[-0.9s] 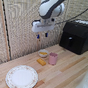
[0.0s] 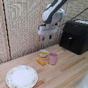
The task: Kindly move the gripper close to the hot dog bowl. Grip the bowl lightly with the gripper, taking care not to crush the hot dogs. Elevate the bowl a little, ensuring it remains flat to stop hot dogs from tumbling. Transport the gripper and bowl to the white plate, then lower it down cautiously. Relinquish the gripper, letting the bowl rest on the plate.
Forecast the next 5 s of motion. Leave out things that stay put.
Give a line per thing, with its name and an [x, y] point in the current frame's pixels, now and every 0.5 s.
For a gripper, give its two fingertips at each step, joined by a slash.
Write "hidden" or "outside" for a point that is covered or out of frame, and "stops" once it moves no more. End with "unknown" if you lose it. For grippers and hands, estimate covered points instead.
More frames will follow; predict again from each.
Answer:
small white bowl: [43, 53] [43, 53] [43, 53] [43, 53] [43, 53] [44, 53] [44, 50] [43, 45] [40, 41] [34, 41] [27, 43]
yellow toy hot dog: [43, 53] [43, 53] [43, 53] [43, 53] [43, 53] [43, 52] [43, 50] [42, 45] [39, 41] [33, 40] [26, 43]
gripper: [50, 38]/[44, 39] [51, 42]/[45, 44] [51, 46]/[45, 47] [51, 50]/[45, 51] [50, 51]/[45, 53] [49, 52]/[47, 53] [48, 50]/[47, 50] [47, 44]/[47, 44] [45, 38]/[45, 38] [39, 37]/[39, 37] [32, 41]/[32, 41]

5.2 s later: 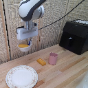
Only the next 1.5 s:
small white bowl: [25, 46] [20, 60] [19, 72] [20, 75]
yellow toy hot dog: [24, 46] [20, 60] [19, 72] [19, 75]
gripper: [30, 44]/[30, 44] [26, 56]/[26, 56] [24, 69]/[23, 70] [25, 73]/[25, 73]

